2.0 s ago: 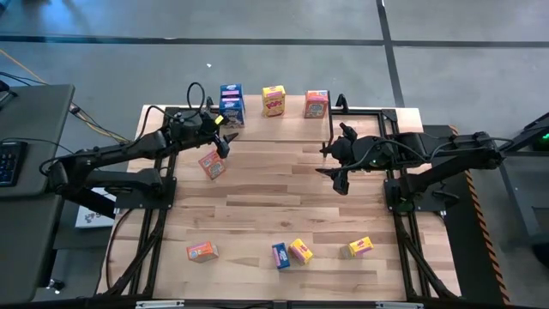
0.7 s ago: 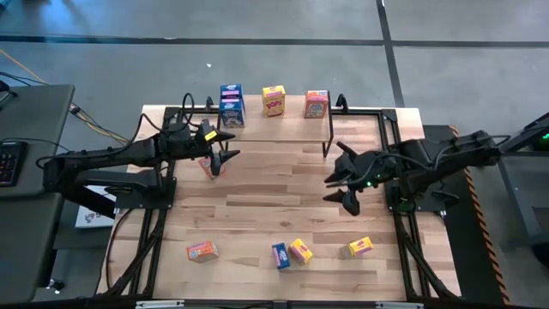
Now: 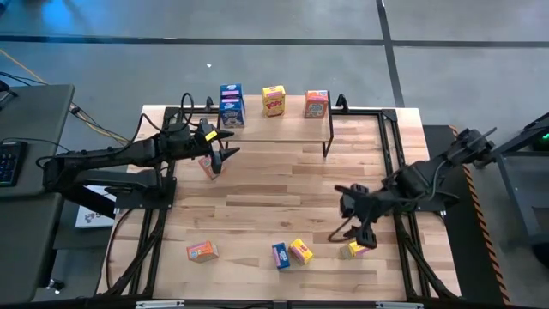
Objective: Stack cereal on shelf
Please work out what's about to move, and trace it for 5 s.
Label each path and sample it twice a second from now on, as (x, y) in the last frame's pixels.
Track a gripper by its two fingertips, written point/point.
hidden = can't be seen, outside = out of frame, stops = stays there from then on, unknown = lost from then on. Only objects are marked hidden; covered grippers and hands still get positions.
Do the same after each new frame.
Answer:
yellow cereal box: (357, 248) hidden hidden hidden hidden hidden hidden hidden (294, 135) (282, 127) (276, 123)
robot's right gripper: (344, 236)/(342, 219) (351, 252)/(351, 235) (357, 256)/(357, 238) (356, 256)/(356, 239) (357, 254)/(357, 242) (352, 247)/(352, 236) (325, 214)/(326, 202) (307, 165)/(309, 154) (302, 139)/(304, 129) (286, 131)/(288, 120) (283, 125)/(285, 114)

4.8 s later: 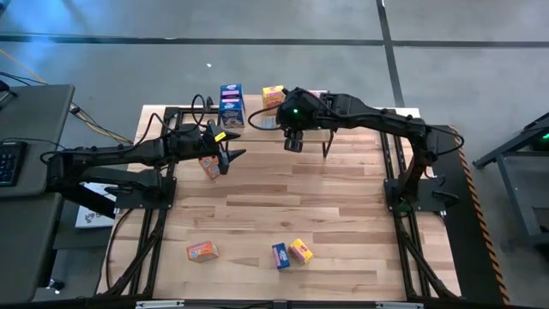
robot's right gripper: (282, 127)/(284, 117) (284, 127)/(286, 117) (285, 120)/(288, 110) (286, 124)/(289, 115) (285, 125)/(287, 116) (285, 125)/(287, 115) (284, 125)/(286, 115) (281, 126)/(284, 113) (283, 122)/(286, 107) (292, 121)/(297, 107) (288, 147)/(290, 133)

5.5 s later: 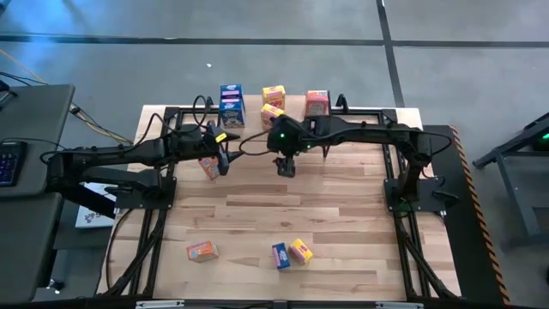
robot's right gripper: (274, 160)/(275, 146) (272, 150)/(276, 136) (275, 139)/(280, 125) (276, 142)/(281, 129) (266, 146)/(269, 132) (268, 139)/(272, 125) (266, 135)/(271, 122) (264, 132)/(269, 119) (265, 136)/(270, 123) (265, 134)/(270, 121) (263, 139)/(268, 125)

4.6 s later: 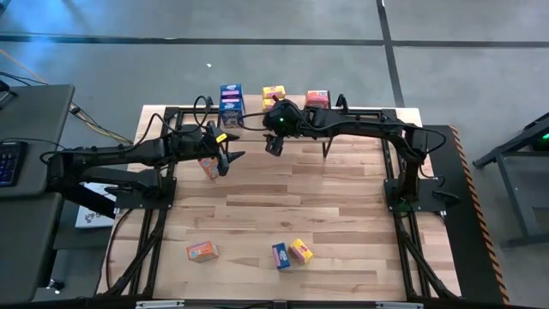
robot's left gripper: (240, 138)/(245, 152) (240, 139)/(245, 152) (238, 138)/(243, 152) (213, 136)/(221, 149) (202, 141)/(212, 153) (201, 144)/(211, 155) (198, 149)/(209, 160) (200, 156)/(209, 167) (204, 159)/(212, 170) (206, 163)/(211, 171) (207, 165)/(211, 172)
robot's right gripper: (264, 135)/(270, 122) (264, 142)/(268, 128) (274, 149)/(277, 134) (278, 149)/(281, 134) (281, 153)/(285, 137) (282, 159)/(286, 143) stops

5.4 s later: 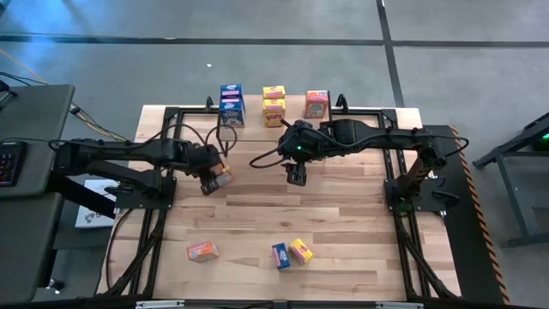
orange cereal box: (220, 174) (235, 173) (252, 172) (258, 174) (264, 174) (269, 169) (271, 166) (271, 164) (270, 163) (271, 161) (277, 152)
robot's left gripper: (212, 169)/(216, 177) (226, 166)/(228, 174) (239, 167)/(240, 176) (248, 171)/(248, 180) (256, 170)/(256, 180) (262, 168)/(262, 178) (264, 166)/(264, 176) (264, 166)/(264, 176) (264, 165)/(264, 177) (263, 158)/(263, 175) (259, 155)/(259, 173)
robot's right gripper: (282, 165)/(284, 149) (282, 166)/(285, 150) (281, 173)/(283, 155) (270, 174)/(269, 154) (267, 174)/(266, 154) (268, 175)/(268, 156) (270, 174)/(271, 155) (270, 171)/(270, 160) (270, 170)/(270, 161) (271, 170)/(271, 161) (280, 156)/(280, 147)

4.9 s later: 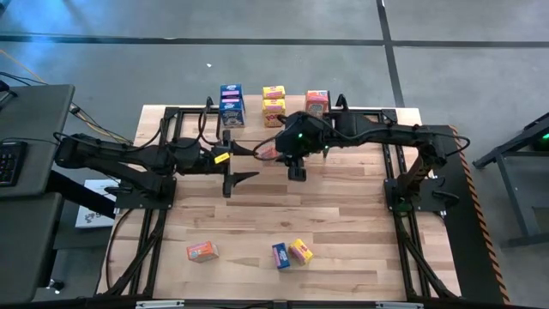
orange cereal box: (274, 154) (290, 142) (299, 138) (309, 134) (315, 127) (314, 123) (312, 122) (313, 118) stops
robot's left gripper: (259, 155)/(259, 172) (258, 156)/(259, 174) (258, 156)/(259, 173) (258, 156)/(259, 173) (255, 142)/(259, 158) (253, 132)/(259, 148) stops
robot's right gripper: (277, 160)/(277, 151) (294, 146)/(294, 137) (304, 147)/(304, 138) (311, 137)/(313, 128) (319, 129)/(320, 121) (318, 123)/(319, 116) (315, 122)/(316, 115) (317, 119)/(318, 112) (317, 118)/(318, 111) (317, 116)/(319, 107) (319, 116)/(322, 105)

